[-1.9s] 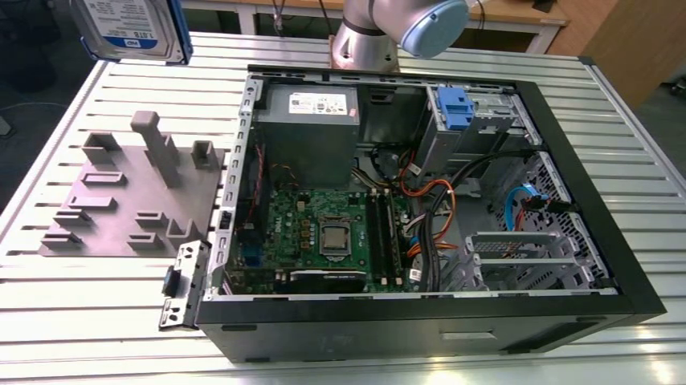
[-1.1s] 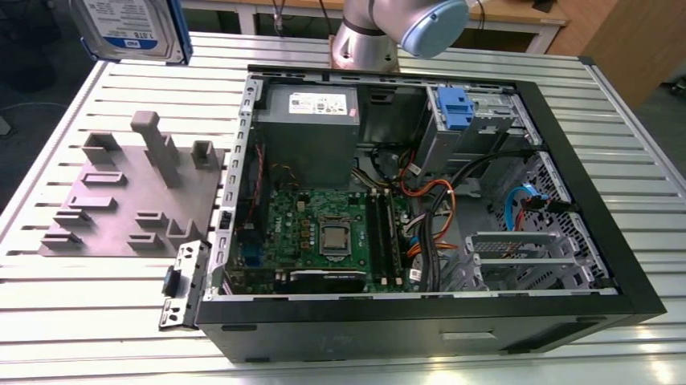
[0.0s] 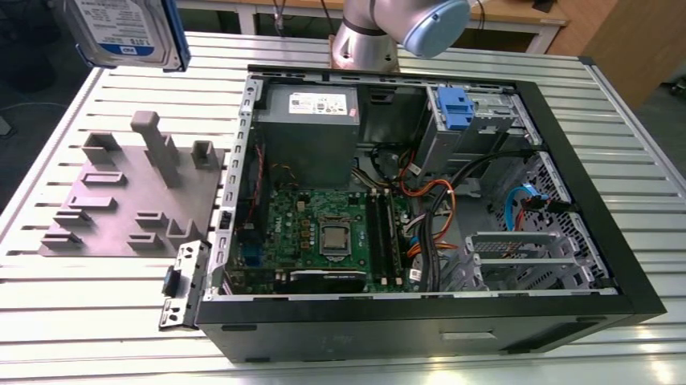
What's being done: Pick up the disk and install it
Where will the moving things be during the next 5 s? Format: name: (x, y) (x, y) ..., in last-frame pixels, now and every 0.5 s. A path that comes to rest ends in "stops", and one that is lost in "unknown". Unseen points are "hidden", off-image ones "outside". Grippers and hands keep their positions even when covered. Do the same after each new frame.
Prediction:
hard disk in blue caddy: (124, 28) (125, 29) (129, 29) (136, 29) (138, 30) (139, 30) (139, 30) (139, 30) (137, 31) (136, 32) (144, 32)

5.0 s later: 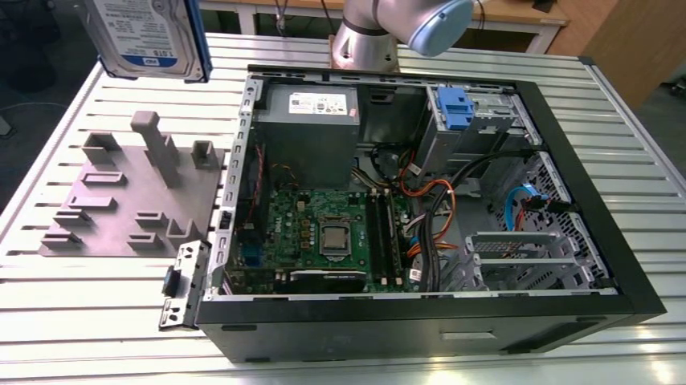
hard disk in blue caddy: (144, 32) (151, 33) (155, 33) (155, 33) (160, 33) (164, 34) (168, 34) (173, 34) stops

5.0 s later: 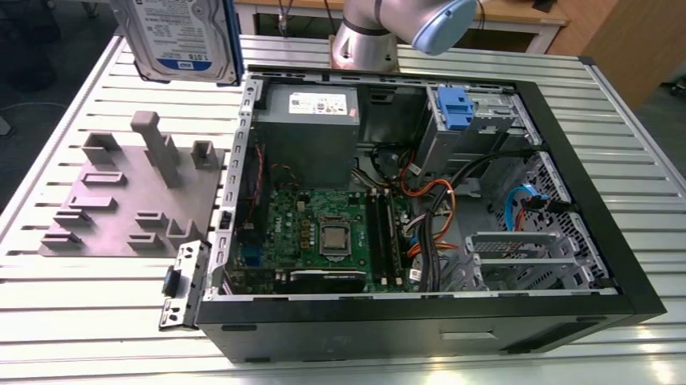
hard disk in blue caddy: (178, 34) (180, 34) (183, 34) (186, 34) (189, 34) stops

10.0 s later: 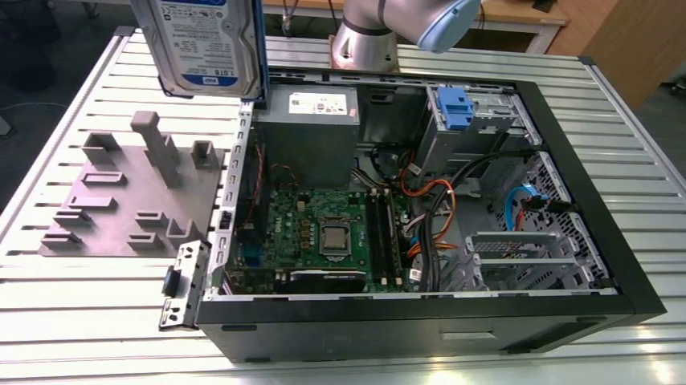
hard disk in blue caddy: (202, 42) (202, 42) (202, 42) (204, 42) (205, 42) (206, 42) (207, 42) (208, 42) (211, 42) stops

